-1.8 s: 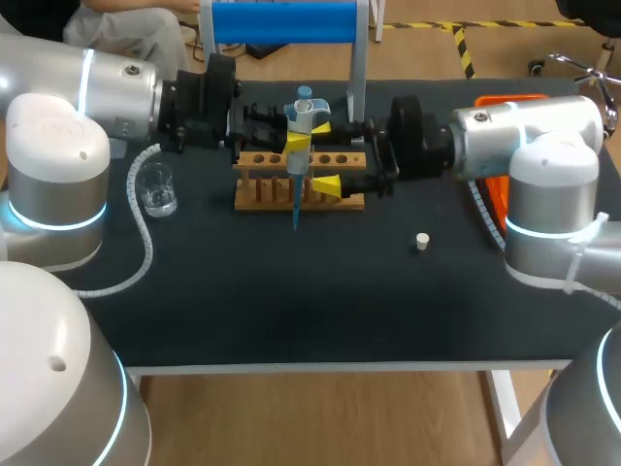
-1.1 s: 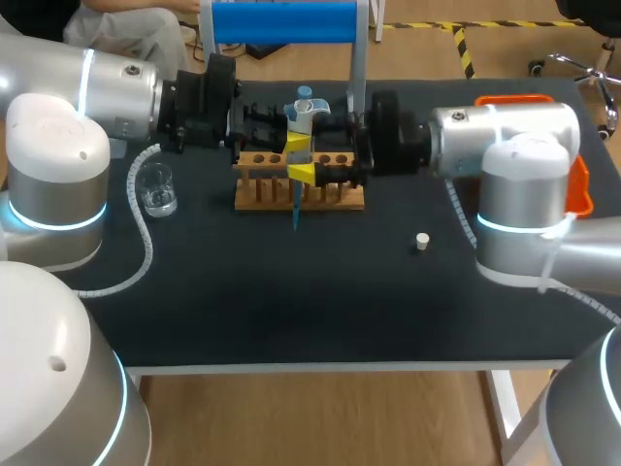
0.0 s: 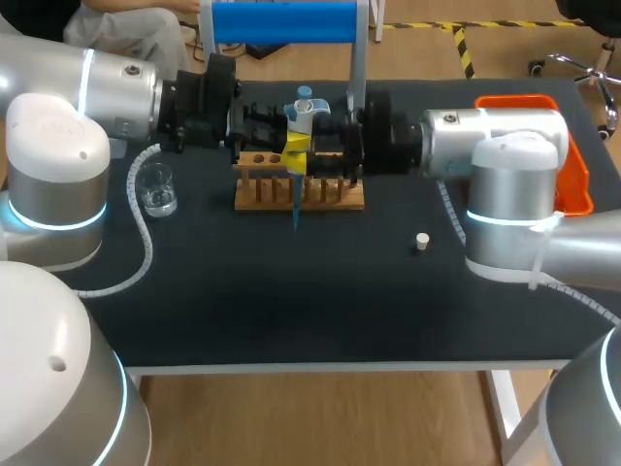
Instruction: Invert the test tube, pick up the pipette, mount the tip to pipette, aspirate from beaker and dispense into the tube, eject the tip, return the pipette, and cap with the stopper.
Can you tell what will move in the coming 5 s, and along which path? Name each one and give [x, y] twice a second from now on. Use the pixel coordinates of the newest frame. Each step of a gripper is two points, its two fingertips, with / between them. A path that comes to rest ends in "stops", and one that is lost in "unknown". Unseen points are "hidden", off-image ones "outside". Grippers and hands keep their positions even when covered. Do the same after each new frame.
white and blue pipette: [300, 148] [301, 145] [304, 145] [324, 134] [384, 111] [446, 89] [505, 78] [545, 78] [561, 83] [564, 86] [564, 90]
clear pipette tip: [295, 222] [296, 219] [307, 226] [330, 220] [381, 195] [437, 173] [489, 157] [526, 153] [536, 156] stops
robot's left gripper: [309, 126]/[310, 137] [309, 123]/[310, 135] [310, 120]/[311, 139] [308, 110]/[312, 153] stops
robot's right gripper: [277, 158]/[277, 132] [277, 153]/[277, 142] [281, 152]/[281, 141] [301, 144]/[300, 134] [363, 118]/[361, 109] [425, 94]/[423, 85] [484, 85]/[481, 76] [528, 84]/[526, 74] [543, 88]/[540, 79] [547, 94]/[543, 84] [547, 99]/[543, 90]

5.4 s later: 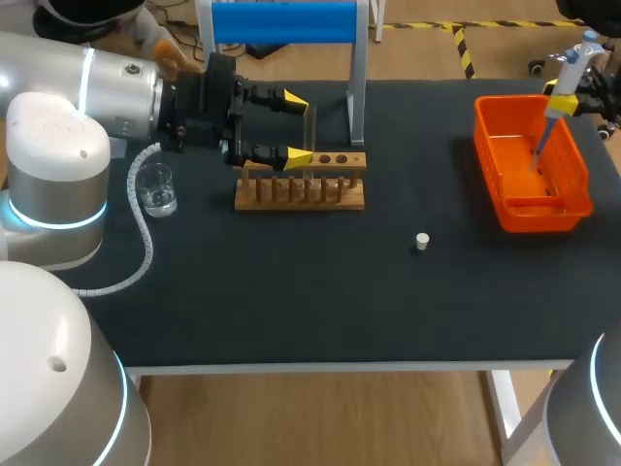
robot's left gripper: [308, 110]/[312, 153] [308, 110]/[312, 153] [308, 110]/[312, 153] [333, 88]/[340, 131] [396, 37]/[412, 74] [449, 36]/[465, 68] [460, 50]/[463, 57] [477, 42]/[477, 42] [506, 28]/[506, 28] [541, 23]/[541, 23] [545, 23]/[545, 23]

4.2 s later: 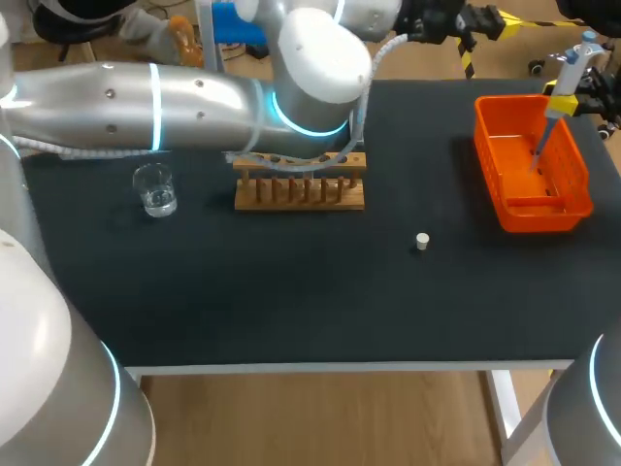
clear pipette tip: [535, 162] [535, 162] [535, 162] [535, 162] [535, 162] [535, 162] [536, 163] [534, 170] [521, 187] stops
robot's left gripper: [521, 24]/[521, 24] [545, 23]/[545, 23] [546, 27]/[546, 27] [567, 28]/[567, 28] [578, 34]/[578, 34] [579, 39]/[579, 39] [575, 46]/[575, 46] [573, 49]/[573, 49] [573, 53]/[573, 53] [569, 31]/[569, 31] [549, 27]/[561, 51]

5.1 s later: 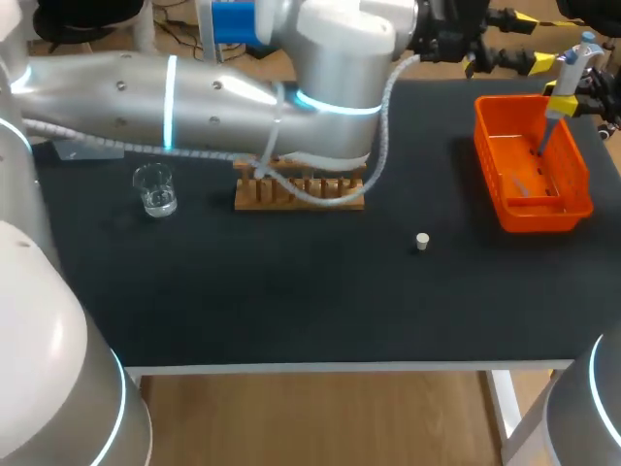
white and blue pipette: [564, 93] [564, 93] [564, 93] [564, 93] [564, 93] [564, 93] [564, 93] [564, 93] [564, 93] [532, 109] [501, 124]
robot's left gripper: [540, 27]/[555, 57] [496, 56]/[513, 92] [458, 96]/[477, 134] [422, 119]/[440, 157] [396, 121]/[414, 160] [383, 118]/[402, 158] [375, 119]/[394, 159] stops
robot's right gripper: [545, 100]/[541, 91] [545, 101]/[541, 91] [545, 101]/[541, 91] [545, 101]/[541, 91] [545, 100]/[541, 91] [545, 100]/[541, 91] [545, 100]/[541, 91] [545, 100]/[541, 91] [545, 100]/[541, 91] [535, 108]/[530, 99] [497, 133]/[491, 122]

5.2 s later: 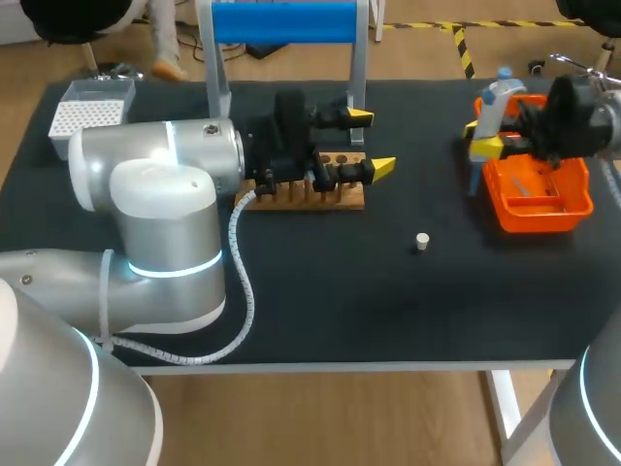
white and blue pipette: [488, 130] [445, 146] [407, 159] [393, 160] [384, 159] [380, 158] stops
robot's left gripper: [375, 120]/[394, 159] [375, 120]/[394, 159] [375, 120]/[394, 159] [375, 120]/[394, 159] [375, 120]/[394, 159] [375, 120]/[394, 158] [376, 122]/[393, 156] [382, 134]/[387, 144] stops
robot's right gripper: [468, 145]/[463, 134] [416, 168]/[411, 157] [386, 173]/[383, 161] [371, 175]/[368, 163] [363, 172]/[360, 161] [358, 172]/[356, 160] [356, 170]/[353, 158] [355, 169]/[352, 157] [359, 177]/[353, 148] [393, 167]/[384, 128] [411, 127]/[411, 92]

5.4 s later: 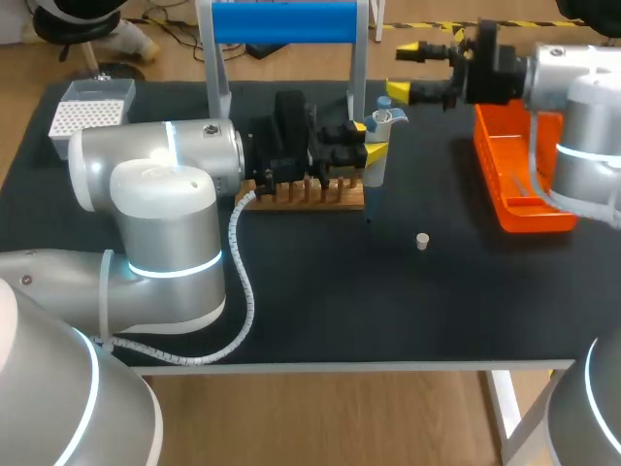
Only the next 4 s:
white and blue pipette: [376, 155] [376, 155] [376, 155] [376, 155] [375, 155] [356, 149] [285, 132] [241, 103] [208, 74]
robot's left gripper: [381, 134]/[387, 144] [381, 134]/[387, 144] [381, 134]/[387, 144] [381, 134]/[387, 144] [381, 134]/[387, 144] [362, 127]/[368, 138] [289, 107]/[297, 116] [217, 75]/[226, 81] [204, 49]/[215, 53]
robot's right gripper: [383, 85]/[390, 54] [365, 59]/[375, 31] [350, 51]/[362, 22] [339, 50]/[350, 21] stops

